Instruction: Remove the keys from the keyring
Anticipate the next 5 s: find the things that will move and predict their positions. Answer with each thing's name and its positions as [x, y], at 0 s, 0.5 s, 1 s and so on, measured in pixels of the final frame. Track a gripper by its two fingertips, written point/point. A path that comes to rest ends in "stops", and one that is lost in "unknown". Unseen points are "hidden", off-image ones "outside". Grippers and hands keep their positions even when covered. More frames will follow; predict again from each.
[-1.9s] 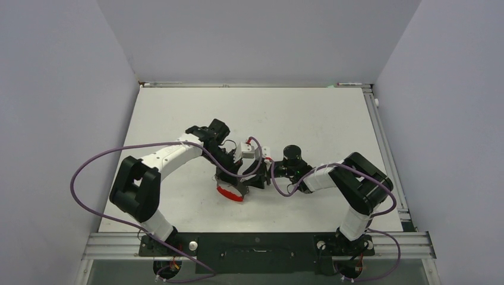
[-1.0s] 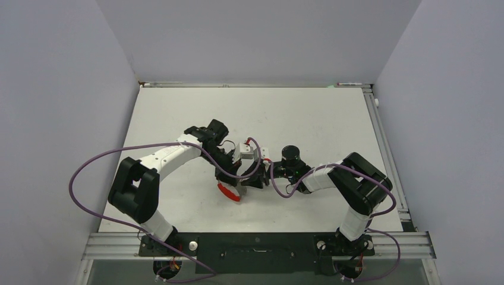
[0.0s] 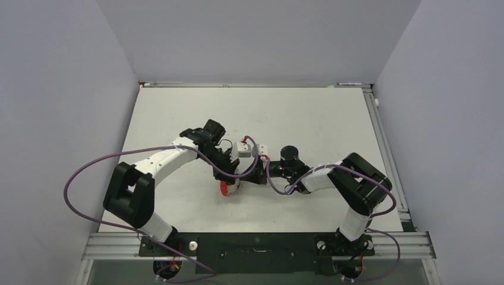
metal keyring holder with red handle: [231, 185] [232, 182] [234, 179] [235, 178] [237, 180] [239, 182] [240, 181] [240, 182] [240, 182] [241, 180] [237, 180]
robot's left gripper: [235, 182]/[235, 183] [233, 181]/[233, 182] [232, 181]/[232, 182] [233, 180]/[233, 181] [219, 166]/[221, 173] [231, 172]/[232, 181] [240, 173]/[240, 179] [237, 177]/[238, 182] [242, 179]/[242, 183] [241, 178]/[241, 179] [239, 183]/[239, 184]
robot's right gripper: [240, 177]/[240, 175] [242, 173]/[242, 171] [242, 169]/[242, 167] [242, 169]/[242, 168] [241, 171]/[241, 169] [242, 178]/[243, 176] [243, 179]/[243, 177] [244, 178]/[244, 176] [244, 178]/[244, 176] [246, 187]/[246, 172] [246, 173]/[246, 166]

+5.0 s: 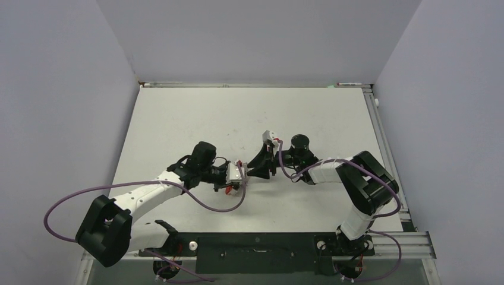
robot's left gripper: [239, 183]/[239, 184] [240, 182]/[240, 183] [241, 182]/[241, 184] [240, 182]/[240, 183] [240, 182]/[240, 183] [240, 183]/[239, 184] [235, 174]/[235, 179] [238, 168]/[239, 173] [237, 173]/[237, 175] [223, 154]/[226, 161] [231, 172]/[234, 176]
robot's right gripper: [247, 173]/[247, 166] [244, 186]/[243, 179] [243, 185]/[243, 177] [242, 185]/[242, 180] [240, 184]/[240, 178] [241, 184]/[241, 182] [242, 176]/[242, 174] [241, 177]/[241, 175] [241, 174]/[241, 172] [244, 174]/[244, 172] [246, 177]/[246, 175]

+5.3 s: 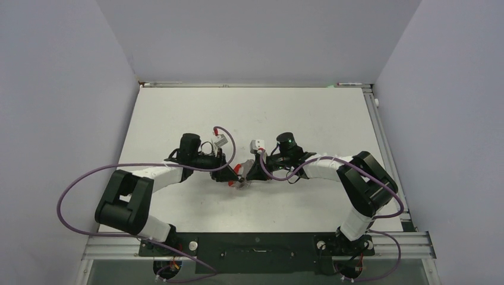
robot's left gripper: [237, 174]/[239, 178] [240, 172]/[242, 175] [244, 175]/[244, 175] [244, 175]/[245, 175] [236, 168]/[237, 170] [235, 162]/[237, 166] [239, 163]/[239, 166] stops
robot's right gripper: [246, 178]/[246, 176] [246, 178]/[246, 176] [246, 177]/[246, 175] [246, 174]/[246, 172] [243, 169]/[243, 167] [241, 168]/[241, 166] [241, 166]/[241, 164] [241, 165]/[241, 164] [241, 167]/[241, 165] [240, 166]/[240, 164] [243, 168]/[243, 160]

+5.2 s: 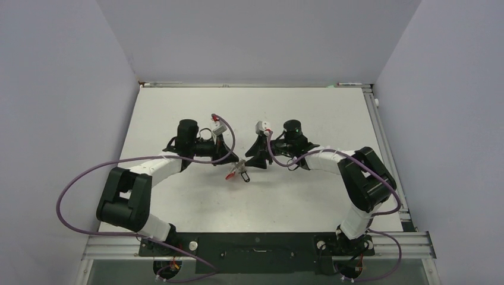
metal keyring holder with red handle: [237, 169] [232, 175] [227, 180] [227, 180] [228, 180] [228, 180] [227, 180] [227, 178] [228, 175] [233, 174] [236, 176]
robot's left gripper: [239, 159]/[239, 159] [231, 178]/[231, 179] [231, 177]/[232, 178] [232, 176]/[232, 177] [233, 176]/[233, 177] [233, 176]/[233, 177] [234, 177]/[234, 178] [229, 166]/[230, 171] [229, 172]/[230, 174] [233, 173]/[233, 174] [233, 175]/[234, 176]
robot's right gripper: [245, 164]/[245, 156] [248, 170]/[247, 162] [238, 177]/[238, 171] [235, 177]/[235, 172] [234, 181]/[234, 176] [234, 179]/[234, 173] [233, 179]/[233, 176] [234, 177]/[234, 176] [233, 174]/[233, 172] [235, 174]/[235, 172] [236, 173]/[237, 171]

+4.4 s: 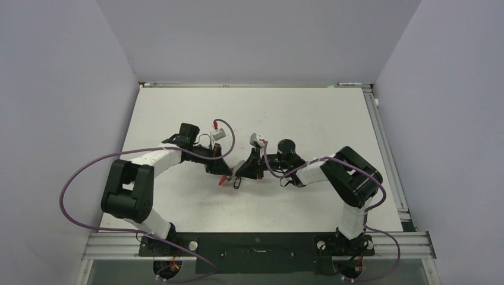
metal keyring holder with red handle: [232, 174] [236, 176] [236, 176] [235, 176] [235, 178] [236, 179] [237, 179] [238, 175] [229, 173] [226, 170] [224, 165]
robot's left gripper: [232, 173]/[233, 173] [233, 174]/[234, 175] [231, 175]/[231, 175] [228, 164]/[230, 167] [235, 167]/[235, 169] [236, 170]/[236, 172] [238, 171]/[238, 171] [237, 164]/[237, 165] [229, 173]/[230, 174] [231, 164]/[232, 164] [223, 154]/[224, 153]
robot's right gripper: [235, 174]/[235, 172] [236, 173]/[237, 171] [236, 172]/[236, 170] [236, 173]/[236, 171] [237, 172]/[237, 170] [238, 171]/[238, 169] [238, 170]/[238, 168] [242, 175]/[243, 164] [254, 154]/[258, 139] [275, 128]/[287, 117] [276, 106]/[289, 93]

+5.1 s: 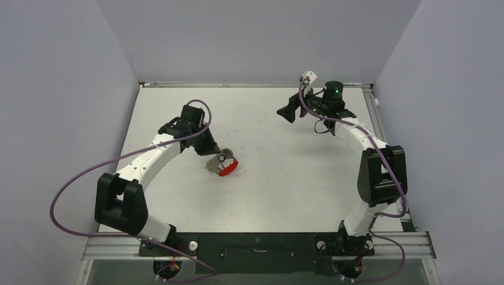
metal keyring holder with red handle: [222, 163] [219, 172] [220, 174] [220, 173] [220, 173] [221, 173] [226, 177] [237, 181] [241, 176] stops
robot's left gripper: [219, 152]/[220, 151] [216, 160]/[217, 159] [219, 159]/[219, 158] [219, 160]/[220, 159] [219, 159]/[219, 158] [220, 159]/[220, 158] [220, 158]/[220, 157] [209, 143]/[214, 139] [170, 118]/[186, 129] [199, 139]/[200, 161] [219, 168]/[216, 178]
robot's right gripper: [276, 112]/[288, 100] [229, 164]/[235, 142] [222, 171]/[226, 154] [219, 161]/[221, 151] [221, 160]/[221, 157] [223, 160]/[223, 157] [235, 163]/[235, 161] [240, 165]/[240, 163] [245, 162]/[245, 160] [237, 159]/[237, 157] [234, 163]/[234, 160]

